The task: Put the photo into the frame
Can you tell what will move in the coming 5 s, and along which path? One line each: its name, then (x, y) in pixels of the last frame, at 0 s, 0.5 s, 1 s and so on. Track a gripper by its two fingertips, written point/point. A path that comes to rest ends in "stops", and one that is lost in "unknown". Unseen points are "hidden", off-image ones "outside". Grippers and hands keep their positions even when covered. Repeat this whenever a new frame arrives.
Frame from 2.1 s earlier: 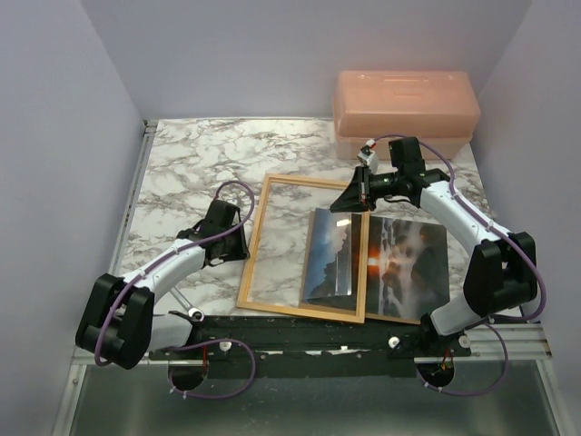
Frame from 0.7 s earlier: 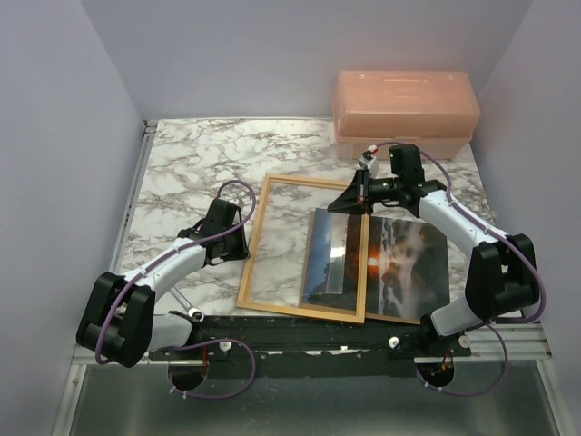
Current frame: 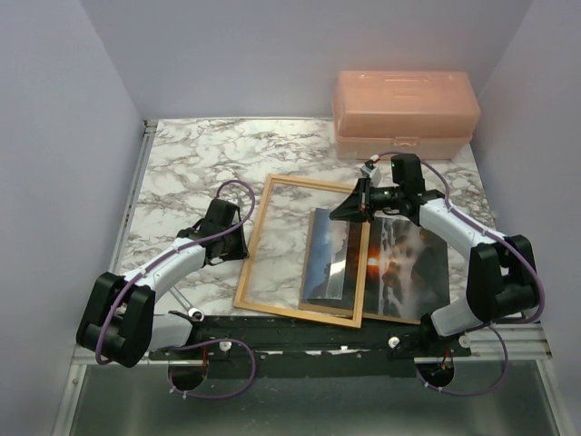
robot's right gripper: (330, 217)/(331, 217) (331, 218)/(331, 218) (333, 223)/(333, 224) (335, 223)/(335, 223) (336, 232)/(336, 232) (333, 225)/(333, 226) (333, 228)/(333, 228) (336, 237)/(336, 237) (337, 241)/(337, 241) (335, 233)/(335, 233) (336, 233)/(336, 233)

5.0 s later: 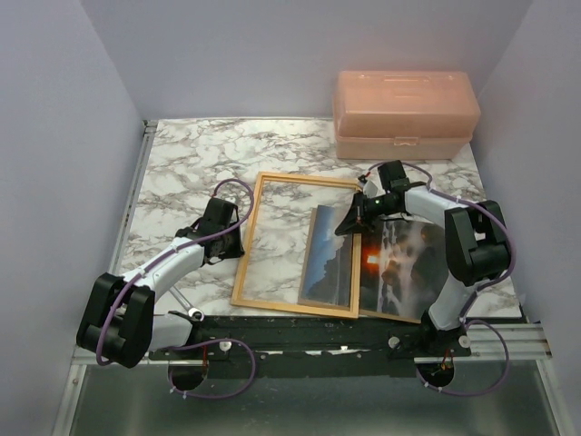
wooden picture frame: (302, 243) (302, 243) (301, 241) (300, 238) (301, 237) (303, 237) (304, 237) (301, 237) (281, 234) (251, 225) (241, 223)
clear glazing sheet: (301, 243) (301, 243) (301, 241) (300, 238) (301, 237) (303, 237) (304, 237) (301, 237) (281, 234) (251, 225) (241, 223)
robot's left gripper: (242, 253)/(244, 252) (242, 253)/(244, 253) (241, 255)/(242, 255) (241, 255)/(243, 255) (243, 254)/(245, 254) (244, 253)/(246, 253) (243, 253)/(246, 253) (234, 245)/(256, 244) (237, 238)/(261, 237) (242, 252)/(264, 249) (248, 260)/(270, 253)
robot's right gripper: (336, 233)/(336, 233) (335, 233)/(335, 233) (333, 232)/(333, 232) (330, 225)/(334, 227) (326, 225)/(339, 231) (331, 221)/(352, 226) (340, 215)/(363, 219) (342, 239)/(363, 244) (318, 240)/(338, 244) (287, 235)/(306, 240) (276, 233)/(296, 238)

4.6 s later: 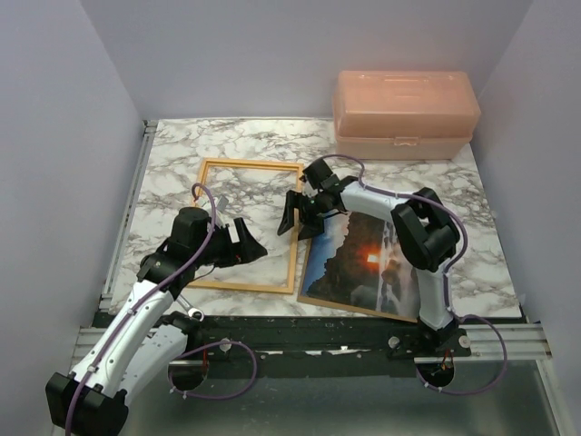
robot's left gripper: (243, 255)/(266, 251) (249, 261)/(271, 254) (258, 263)/(280, 255) (287, 251)/(311, 244) (297, 245)/(322, 237) (295, 241)/(321, 233) (292, 241)/(318, 234) (292, 240)/(316, 234) (305, 242)/(324, 236) (312, 244)/(332, 238) (319, 246)/(337, 240)
robot's right gripper: (279, 233)/(298, 239) (286, 238)/(307, 243) (325, 250)/(348, 256) (347, 240)/(369, 250) (348, 238)/(371, 248) (354, 229)/(377, 239) (353, 229)/(374, 240) (348, 228)/(368, 239) (344, 228)/(364, 240) (343, 228)/(362, 239) (341, 227)/(358, 239)

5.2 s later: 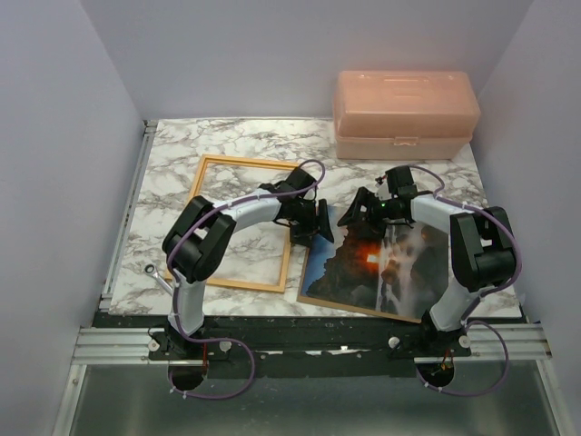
robot's left gripper: (312, 245)/(332, 240) (307, 250)/(329, 247) (312, 256)/(333, 252) (326, 254)/(341, 245) (313, 246)/(331, 240) (303, 283)/(322, 277) (316, 299)/(331, 293) (320, 300)/(334, 293) (317, 314)/(333, 308) (321, 302)/(335, 296) (325, 287)/(339, 281)
robot's right gripper: (340, 227)/(357, 239) (339, 228)/(356, 240) (338, 228)/(355, 240) (337, 228)/(353, 240) (337, 229)/(353, 241) (337, 233)/(353, 245) (335, 244)/(348, 258) stops

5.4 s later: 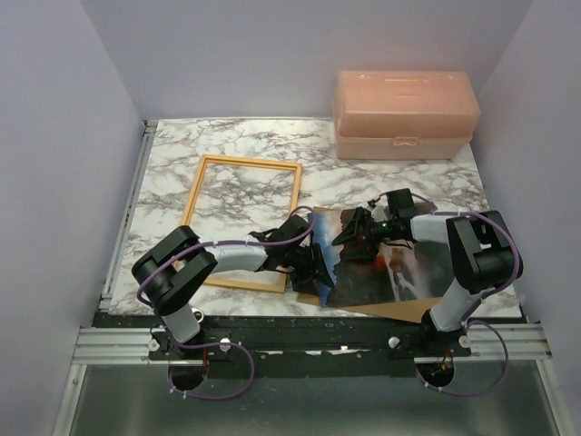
sunset photo: (384, 253) (384, 250) (385, 248) (384, 256) (384, 257) (384, 257) (384, 257) (384, 257) (383, 259) (349, 245) (306, 228)
robot's left gripper: (319, 292)/(333, 285) (321, 288)/(331, 284) (324, 284)/(324, 283) (313, 264)/(314, 263) (292, 266)/(303, 263) (312, 290)/(328, 284) (312, 298)/(326, 291) (322, 298)/(330, 291) (324, 289)/(325, 288) (289, 273)/(289, 272) (247, 271)/(248, 270)
robot's right gripper: (334, 247)/(346, 262) (334, 247)/(346, 262) (334, 246)/(347, 261) (339, 244)/(357, 259) (343, 242)/(364, 256) (343, 245)/(364, 260) (338, 249)/(357, 265) (338, 250)/(356, 266) (338, 249)/(357, 264) (338, 243)/(359, 258) (339, 240)/(361, 254)

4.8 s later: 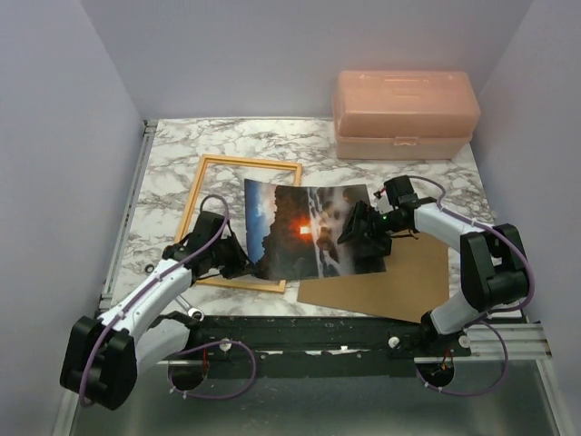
sunset photo: (313, 231) (295, 224) (285, 216) (281, 211) (277, 209) (276, 212) (291, 204) (315, 195) (335, 199) (349, 202) (363, 194)
robot's left gripper: (257, 270)/(257, 269) (254, 272)/(254, 271) (258, 257)/(258, 256) (260, 252)/(260, 251) (263, 257)/(263, 255) (268, 261)/(269, 255) (265, 273)/(272, 251) (264, 272)/(283, 253) (276, 263)/(303, 256) (269, 266)/(295, 262) (282, 273)/(294, 273)
robot's right gripper: (340, 241)/(361, 255) (330, 254)/(350, 271) (304, 254)/(318, 274) (298, 231)/(302, 249) (297, 225)/(298, 232) (295, 222)/(295, 223) (305, 198)/(306, 198) (342, 187)/(342, 187) (351, 204)/(351, 204) (372, 206)/(372, 206) (382, 190)/(382, 191)

